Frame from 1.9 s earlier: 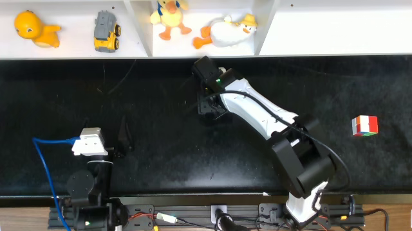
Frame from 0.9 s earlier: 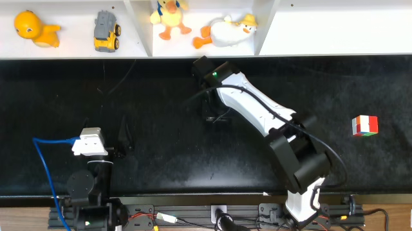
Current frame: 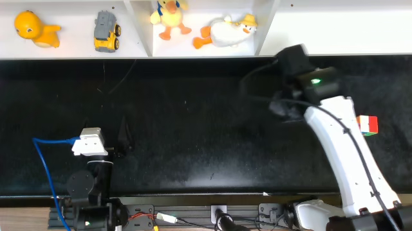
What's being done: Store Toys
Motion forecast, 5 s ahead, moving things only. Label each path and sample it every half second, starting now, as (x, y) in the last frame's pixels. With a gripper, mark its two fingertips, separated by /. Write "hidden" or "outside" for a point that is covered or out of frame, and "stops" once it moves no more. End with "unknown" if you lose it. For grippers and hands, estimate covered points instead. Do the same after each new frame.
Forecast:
yellow rattle drum with wooden handle: hidden (319, 37) (302, 28) (295, 20) (290, 20) (289, 22) (288, 23) stops
robot's right gripper: (288, 109)/(292, 110) (313, 68)/(318, 69) (298, 54)/(302, 54) (294, 45)/(298, 44) (285, 43)/(289, 43) (271, 44)/(301, 42) (292, 65)/(324, 74) (338, 97)/(359, 127) (383, 116)/(390, 151) (378, 115)/(384, 148) (373, 115)/(379, 145)

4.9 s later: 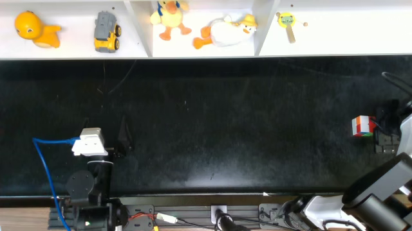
multicolored puzzle cube: (364, 126) (364, 126) (364, 126) (363, 125) hidden hidden (374, 80) (355, 68) (353, 54) (367, 47) (361, 29)
robot's right gripper: (374, 116)/(380, 147) (361, 110)/(370, 140) (355, 113)/(363, 139) (355, 118)/(364, 136) (355, 123)/(363, 136) (365, 90)/(380, 102) (371, 89)/(394, 97) (340, 66)/(359, 65) (347, 50)/(365, 50) (360, 46)/(378, 47) (355, 23)/(373, 22)

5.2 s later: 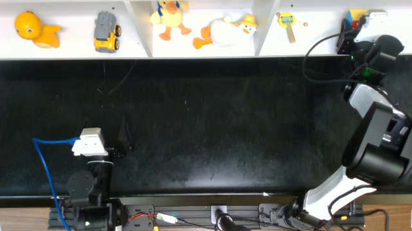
multicolored puzzle cube: (356, 20) (353, 25) (353, 28) stops
robot's right gripper: (346, 21)/(363, 21) (342, 26)/(358, 26) (333, 30)/(364, 32) (347, 35)/(383, 40) (334, 54)/(373, 57) (283, 79)/(323, 69) (280, 109)/(319, 97) (280, 112)/(319, 100) (280, 112)/(319, 100) (284, 107)/(326, 95) (278, 120)/(312, 119)

